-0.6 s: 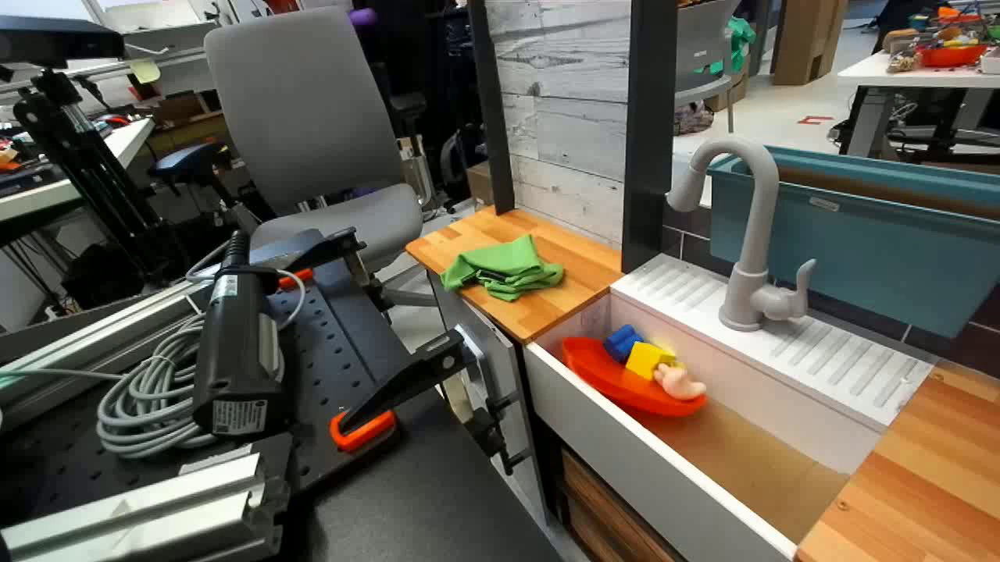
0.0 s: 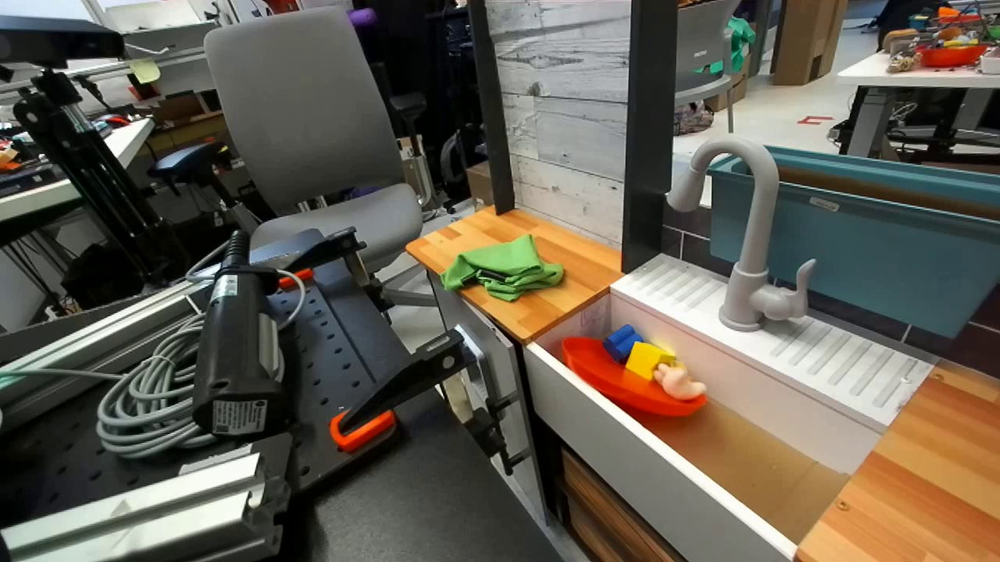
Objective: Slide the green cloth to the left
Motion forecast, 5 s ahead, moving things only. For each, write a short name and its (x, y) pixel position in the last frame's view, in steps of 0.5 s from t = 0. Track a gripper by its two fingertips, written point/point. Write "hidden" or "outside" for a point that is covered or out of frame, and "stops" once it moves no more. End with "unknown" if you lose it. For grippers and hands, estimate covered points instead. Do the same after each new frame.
gripper: outside outside (338, 99)/(323, 92) (363, 147)/(346, 133) (380, 192)/(370, 168) (437, 248)/(428, 217) (488, 263)/(476, 234) (495, 264)/(483, 236) (497, 268)/(487, 238) (509, 269)/(496, 240) (509, 269)/(496, 241)

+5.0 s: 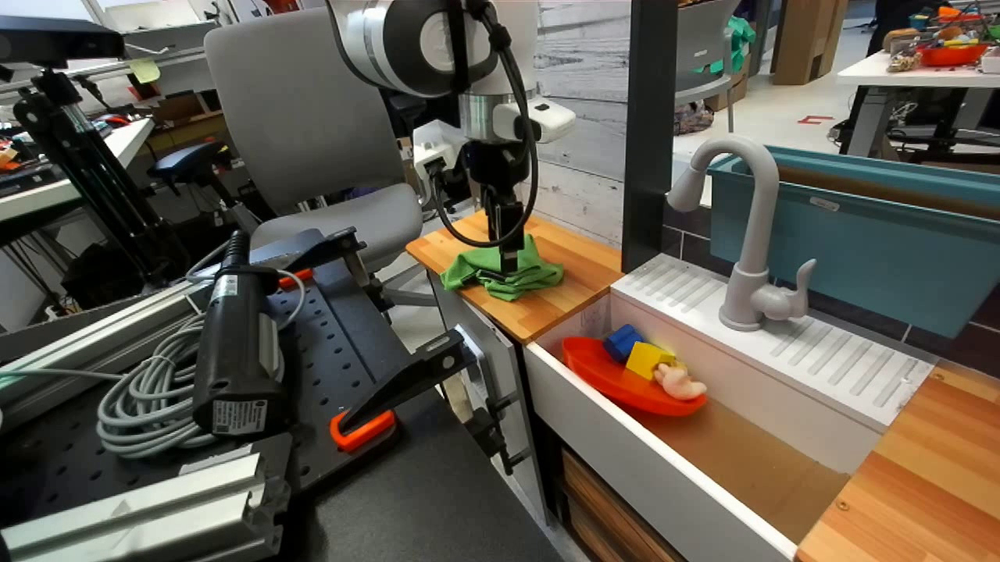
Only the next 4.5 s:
green cloth: (503, 269) (503, 269) (503, 269) (503, 269) (502, 270) (497, 273) (486, 266) (471, 252) (460, 242) (459, 240)
gripper: (509, 269)/(496, 241) (509, 270)/(496, 241) (505, 253)/(492, 227) (505, 256)/(491, 230) (519, 268)/(505, 242) (508, 280)/(493, 256) (503, 278)/(487, 256) (483, 260)/(466, 244) (476, 258)/(458, 244) (477, 248)/(459, 235)

